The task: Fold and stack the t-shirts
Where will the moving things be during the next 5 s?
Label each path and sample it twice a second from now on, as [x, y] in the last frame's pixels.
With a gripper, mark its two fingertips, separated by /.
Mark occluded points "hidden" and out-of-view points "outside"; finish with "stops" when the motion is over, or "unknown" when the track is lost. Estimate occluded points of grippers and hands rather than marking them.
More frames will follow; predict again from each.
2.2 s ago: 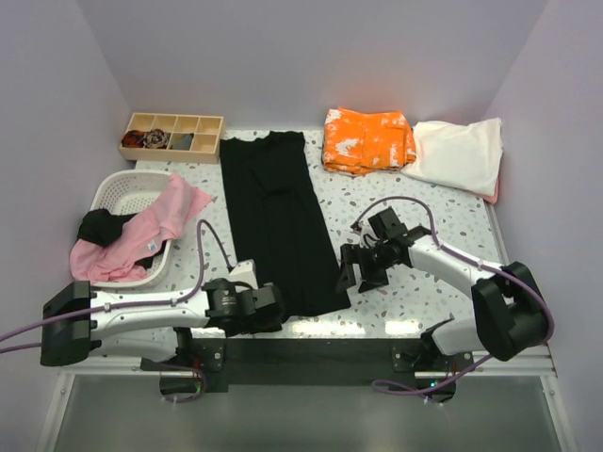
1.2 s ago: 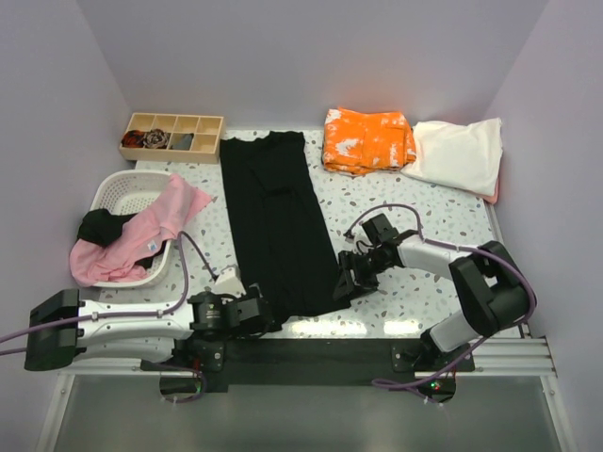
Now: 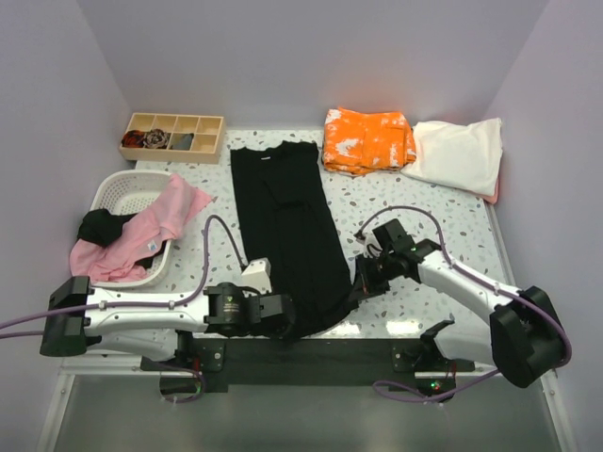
black t-shirt: [289, 237] [288, 227] [286, 217] [285, 213] [285, 213] [285, 213] [285, 213] [285, 213] [286, 207] [288, 201] [289, 202]
robot's left gripper: [276, 322]/[276, 322] [271, 306]/[271, 306] [265, 270]/[265, 270] [253, 249]/[253, 249] [227, 248]/[255, 239] [239, 218]/[269, 213] [263, 248]/[288, 245] [262, 254]/[287, 253] [252, 235]/[278, 234] [239, 216]/[268, 216] [233, 246]/[262, 243]
robot's right gripper: [349, 300]/[350, 300] [338, 267]/[338, 267] [335, 251]/[335, 251] [324, 232]/[324, 232] [332, 214]/[341, 214] [323, 209]/[334, 209] [311, 236]/[321, 236] [308, 238]/[318, 238] [312, 225]/[322, 225] [324, 216]/[338, 215] [332, 209]/[347, 208]

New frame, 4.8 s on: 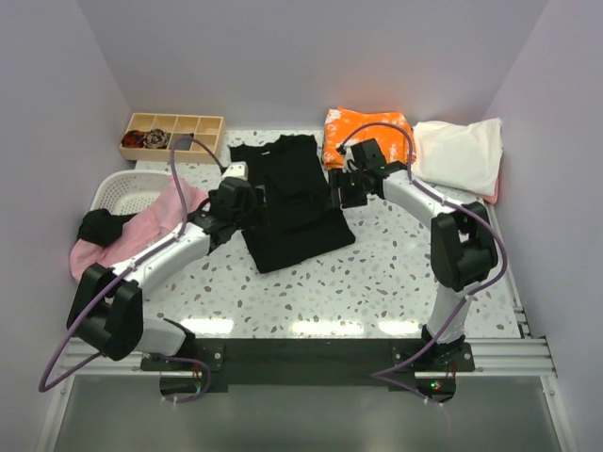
robot's left gripper: [234, 217]/[264, 214] [239, 249]/[266, 244] [254, 235]/[276, 230] [268, 225]/[271, 225] [262, 220]/[266, 220] [249, 225]/[264, 224] [245, 208]/[262, 206] [276, 229]/[288, 228] [265, 222]/[278, 222] [262, 216]/[275, 217] [250, 220]/[269, 220]
robot's right gripper: [327, 207]/[342, 206] [334, 213]/[349, 212] [334, 212]/[337, 212] [334, 210]/[335, 210] [332, 199]/[333, 199] [333, 197]/[346, 197] [331, 185]/[344, 184] [318, 213]/[329, 213] [323, 227]/[335, 228] [327, 231]/[340, 232] [342, 228]/[359, 228]

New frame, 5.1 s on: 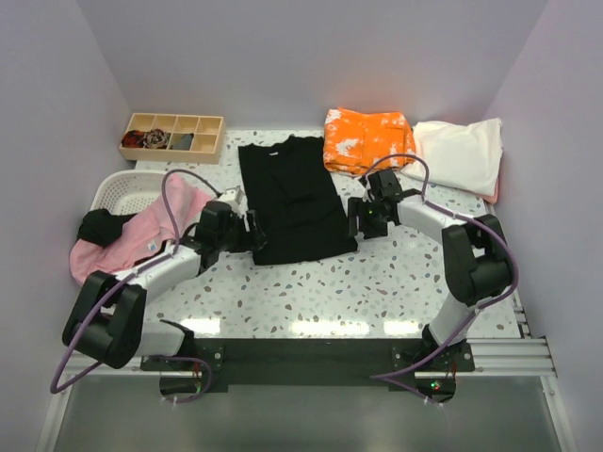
black t-shirt: [294, 201] [294, 201] [292, 205] [293, 218] [297, 237] [298, 231] [297, 214] [296, 205] stops
robot's left gripper: [247, 240]/[266, 239] [254, 261]/[271, 258] [272, 264]/[272, 264] [258, 271]/[259, 271] [261, 298]/[261, 298] [264, 276]/[264, 276] [262, 227]/[262, 227] [261, 188]/[264, 187] [244, 170]/[258, 165] [283, 184]/[295, 183] [290, 203]/[301, 202]
robot's right gripper: [346, 236]/[364, 237] [342, 238]/[358, 241] [338, 248]/[339, 248] [340, 266]/[340, 266] [342, 286]/[343, 286] [339, 257]/[339, 257] [334, 209]/[335, 209] [321, 170]/[328, 173] [339, 155]/[354, 157] [313, 186]/[325, 186] [307, 192]/[320, 193]

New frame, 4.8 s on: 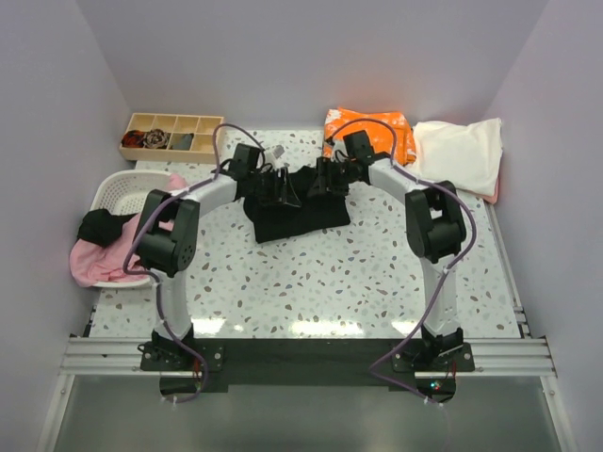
black t-shirt: [296, 204] [294, 203] [290, 198] [291, 196] [291, 196] [291, 197] [293, 226] [295, 253] [295, 258] stops
robot's left gripper: [289, 205]/[300, 204] [284, 185]/[295, 184] [267, 179]/[279, 178] [231, 158]/[247, 157] [240, 188]/[255, 187] [246, 191]/[260, 190] [267, 225]/[267, 225] [261, 241]/[261, 241] [241, 247]/[256, 243] [243, 225]/[258, 222] [249, 223]/[259, 221]
robot's right gripper: [308, 196]/[321, 197] [303, 174]/[316, 175] [308, 171]/[322, 173] [318, 173]/[333, 174] [326, 179]/[342, 179] [323, 187]/[337, 188] [312, 213]/[312, 213] [331, 250]/[331, 250] [342, 242]/[359, 244] [317, 248]/[330, 248] [309, 265]/[318, 265]

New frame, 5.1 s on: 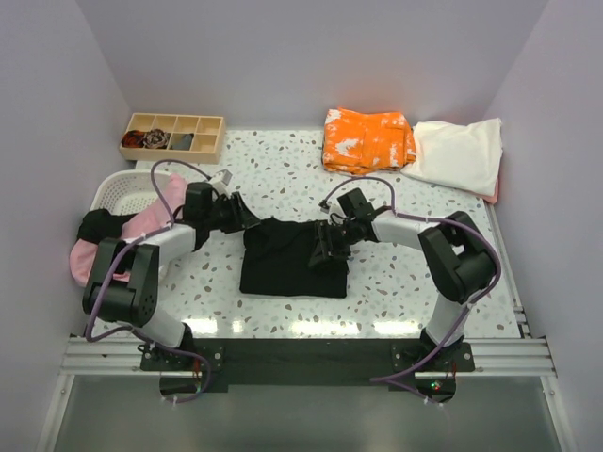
black t-shirt: [295, 258] [292, 256] [292, 254] [294, 254] [297, 253] [300, 250] [300, 250] [295, 248] [284, 241] [310, 205] [367, 156]
robot's left gripper: [250, 222]/[259, 220] [258, 216]/[258, 216] [249, 204]/[256, 199] [246, 188]/[256, 184] [264, 249]/[274, 246] [258, 235]/[270, 232] [243, 213]/[258, 209] [249, 229]/[263, 225] [259, 234]/[271, 230] [261, 231]/[273, 227] [261, 227]/[274, 223]
robot's right gripper: [309, 266]/[318, 266] [309, 268]/[317, 268] [307, 267]/[318, 268] [310, 245]/[324, 243] [325, 228]/[341, 226] [349, 218]/[373, 217] [342, 257]/[364, 261] [317, 257]/[336, 264] [302, 251]/[304, 251] [331, 199]/[332, 199] [395, 103]/[396, 103]

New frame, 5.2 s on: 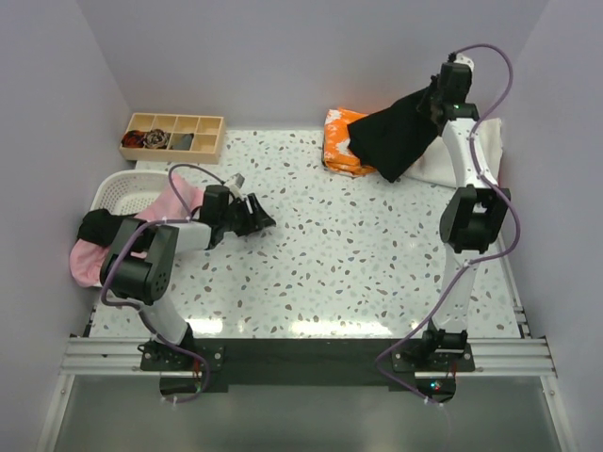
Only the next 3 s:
black t-shirt: [393, 135] [384, 143] [403, 142] [425, 140] [438, 141] stops
robot's left gripper: [261, 226]/[274, 222] [263, 225]/[276, 221] [264, 224]/[276, 220] [265, 220]/[278, 217] [266, 220]/[278, 216] [262, 219]/[276, 215] [245, 205]/[262, 203]
robot's right gripper: [422, 104]/[423, 104] [409, 117]/[410, 117] [418, 128]/[419, 128] [475, 141]/[476, 142] [469, 144]/[494, 156] [424, 148]/[454, 154] [371, 158]/[402, 160]

